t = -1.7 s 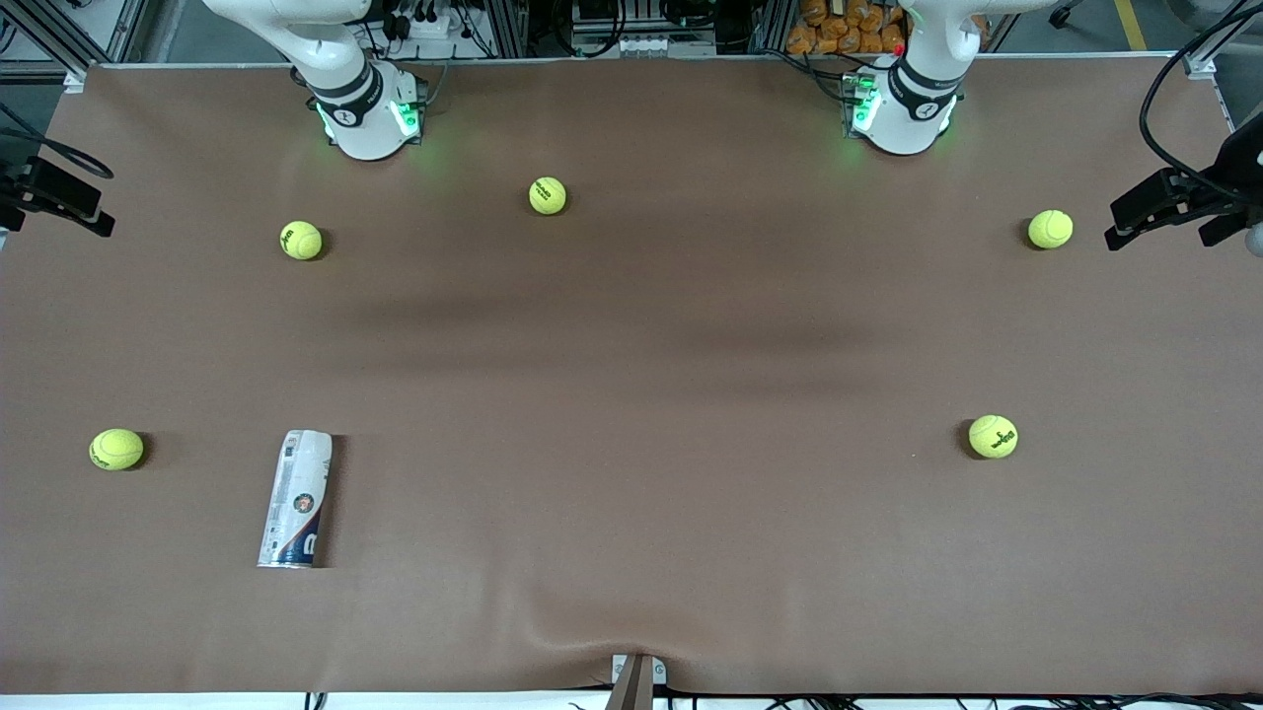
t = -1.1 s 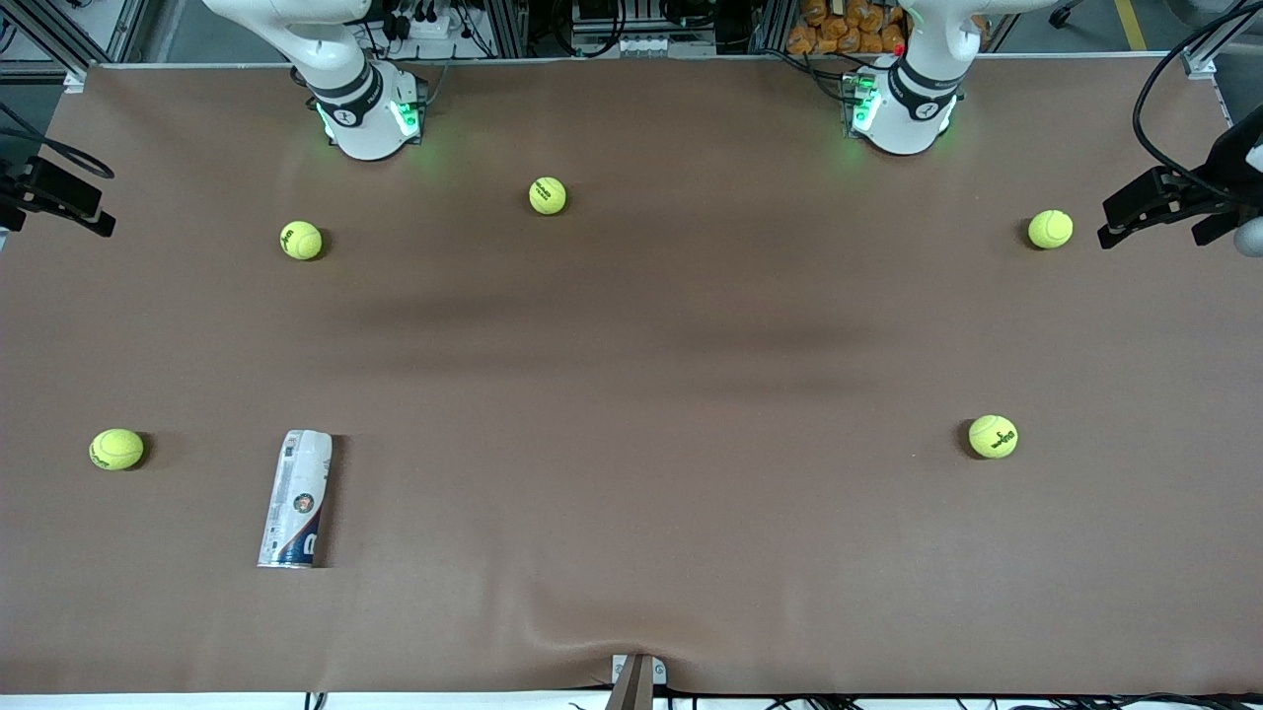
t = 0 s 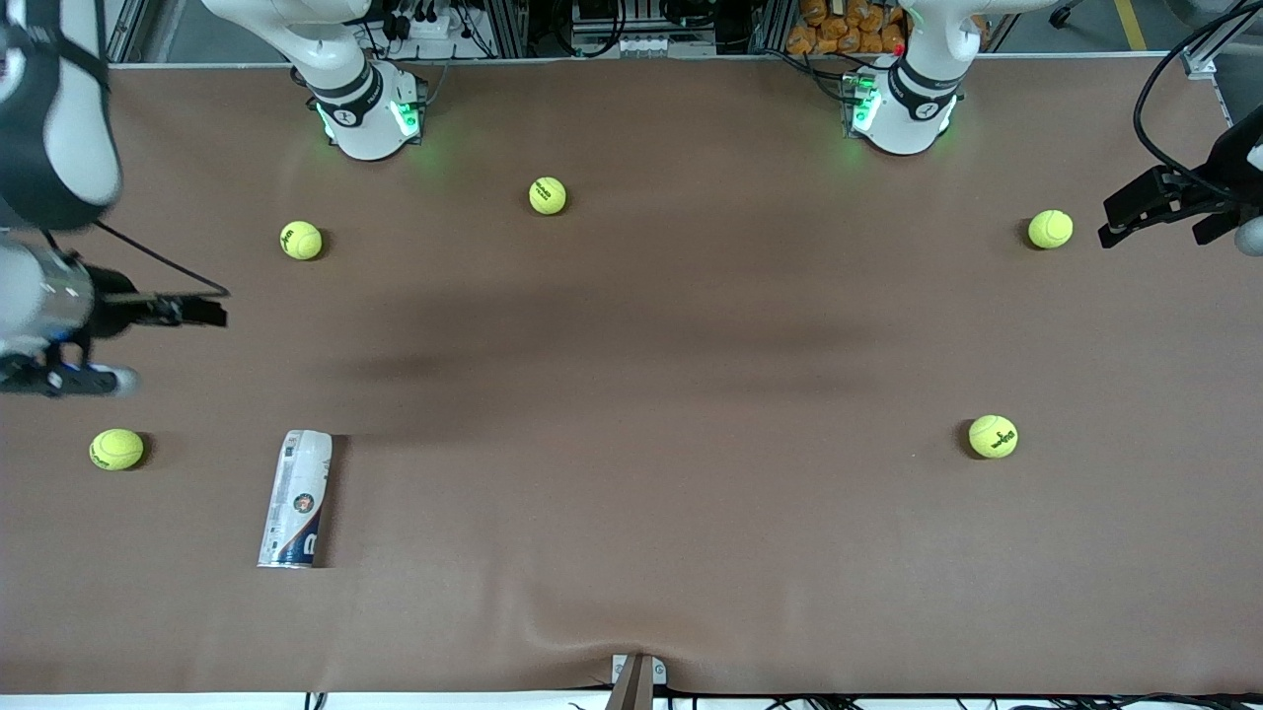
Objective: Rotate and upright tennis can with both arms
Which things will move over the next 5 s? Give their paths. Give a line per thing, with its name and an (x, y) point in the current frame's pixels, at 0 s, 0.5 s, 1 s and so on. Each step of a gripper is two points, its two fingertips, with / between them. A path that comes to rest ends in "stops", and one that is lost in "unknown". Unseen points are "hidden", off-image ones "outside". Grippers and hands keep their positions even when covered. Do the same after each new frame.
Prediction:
white and blue tennis ball can: (296, 499) (296, 499) (296, 499) (296, 499) (294, 499) (287, 501) (294, 505) (354, 485) (466, 439) (544, 413) (605, 385)
robot's left gripper: (1106, 241)/(1193, 237) (1106, 241)/(1193, 236) (1107, 240)/(1194, 236) (1109, 240)/(1196, 236) (1108, 240)/(1195, 236) (1108, 240)/(1195, 236) (1108, 240)/(1195, 236) (1110, 240)/(1196, 236) (1109, 240)/(1196, 236) (1099, 246)/(1184, 242) (1074, 268)/(1155, 265)
robot's right gripper: (153, 317)/(222, 318) (211, 413)/(272, 408) (268, 458)/(324, 450) (260, 491)/(315, 483) (267, 491)/(320, 484) (265, 495)/(315, 489) (278, 506)/(316, 500) (335, 484)/(378, 468) (441, 447)/(475, 414) (529, 426)/(547, 386) (609, 410)/(607, 370)

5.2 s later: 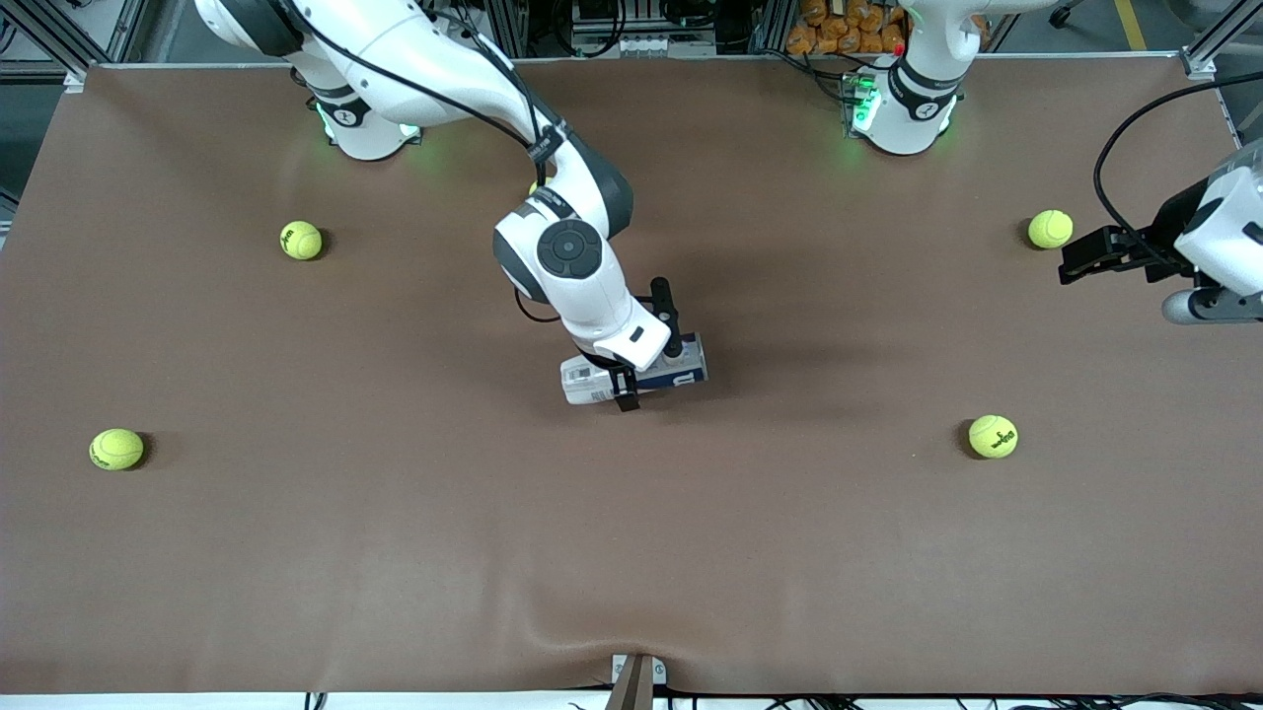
white and blue tennis ball can: (634, 369) (628, 392) (629, 406) stops
robot's left gripper: (1065, 277)/(1145, 274) (1024, 280)/(1093, 281) (964, 294)/(1019, 298) (933, 320)/(966, 321) (869, 355)/(886, 354) (817, 367)/(831, 371) (764, 375)/(777, 380) (718, 392)/(731, 398) (695, 396)/(709, 401) (684, 399)/(696, 404) (674, 402)/(680, 405)
robot's right gripper: (631, 399)/(624, 361) (621, 419)/(619, 381) (617, 430)/(619, 382) (614, 418)/(620, 366) (510, 423)/(551, 371) (229, 449)/(305, 416) (4, 295)/(100, 284) outside/(86, 240) (21, 225)/(105, 225) (41, 219)/(124, 217) (49, 220)/(133, 218)

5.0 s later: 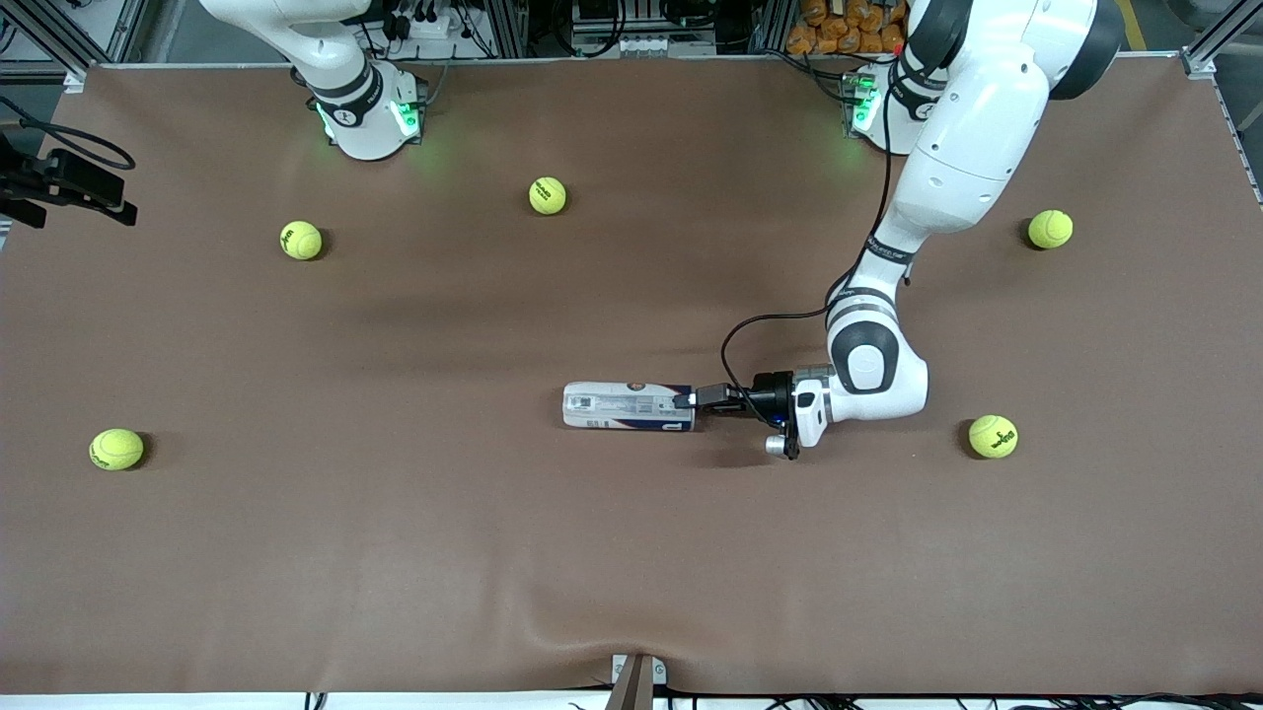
white and blue tennis ball can: (629, 406) (626, 406) (631, 397) (638, 385) (634, 349) (661, 326) (660, 332) (655, 335) stops
robot's left gripper: (674, 402)/(680, 405) (668, 406)/(669, 407) (653, 400)/(655, 400) (645, 387)/(648, 387) (617, 340)/(621, 339) (648, 317)/(652, 317) (636, 324)/(639, 323) (624, 329)/(627, 328) (625, 331)/(628, 330) (621, 333)/(632, 330) (612, 337)/(641, 329)
robot's right gripper: (49, 220)/(133, 218) (45, 218)/(130, 217) (54, 221)/(138, 220) (48, 230)/(133, 230) (28, 229)/(112, 231) (35, 233)/(118, 233) (35, 233)/(118, 233) (36, 233)/(118, 233) (17, 232)/(100, 232) (14, 234)/(97, 232) (9, 240)/(93, 238)

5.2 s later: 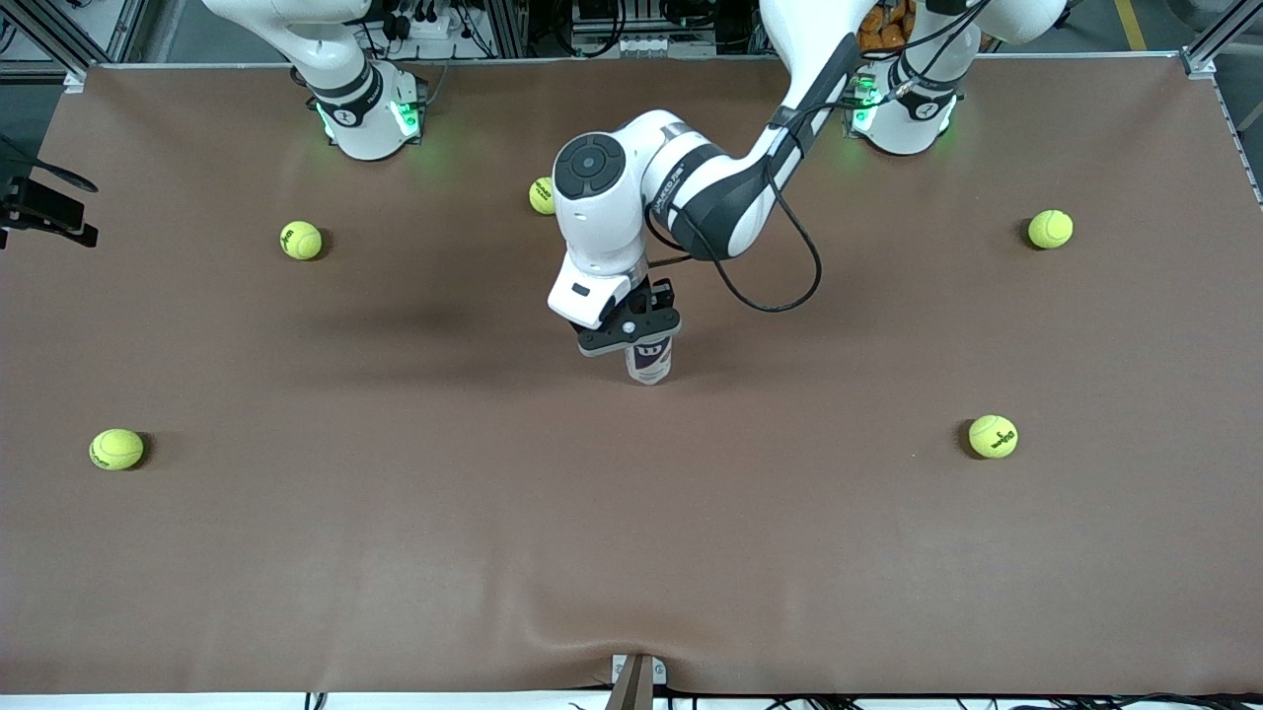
robot's left gripper: (606, 338)/(646, 327) (588, 329)/(649, 314) (617, 320)/(686, 302) (731, 310)/(805, 287) (928, 333)/(1015, 322) (1015, 331)/(1106, 325) (1075, 336)/(1158, 332) (1067, 324)/(1146, 322) (1051, 297)/(1128, 295) (1058, 288)/(1136, 290) (1054, 283)/(1133, 286)

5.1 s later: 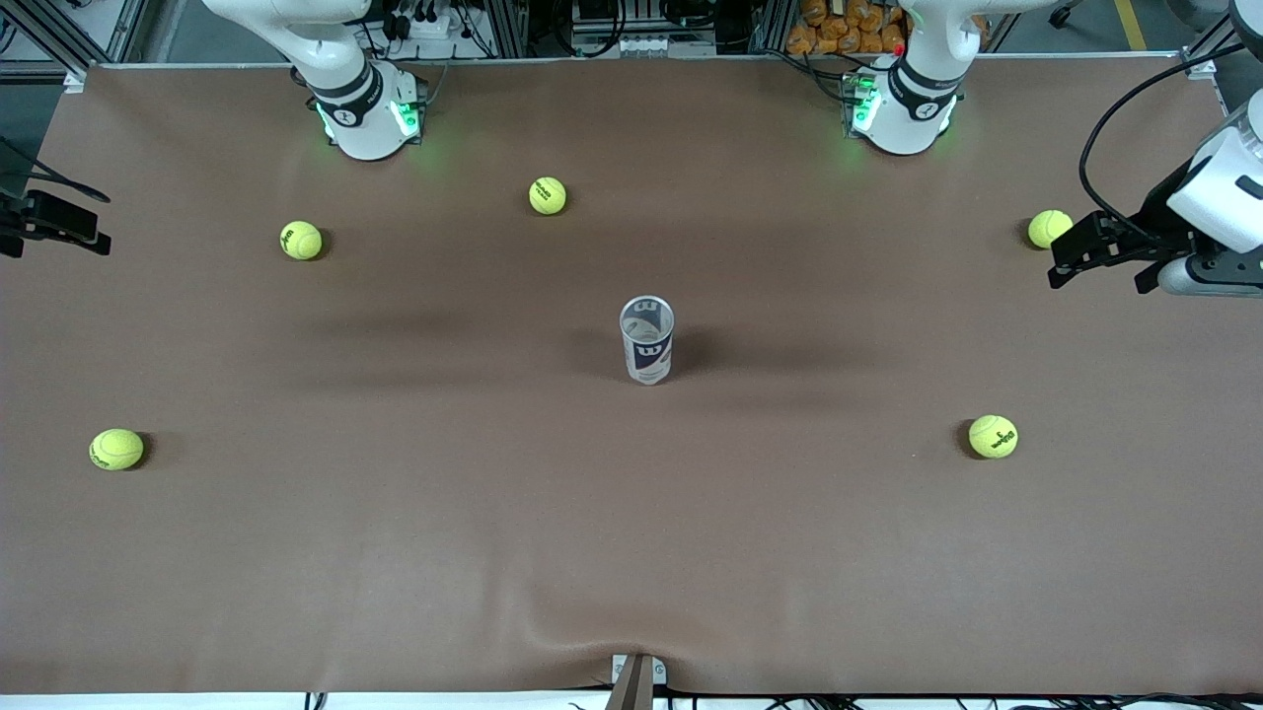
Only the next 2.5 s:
robot's left gripper: (1055, 283)/(1135, 286) (1064, 284)/(1147, 287) (1069, 285)/(1152, 288) (1075, 285)/(1159, 288) (1097, 288)/(1179, 284) (1080, 286)/(1162, 282)

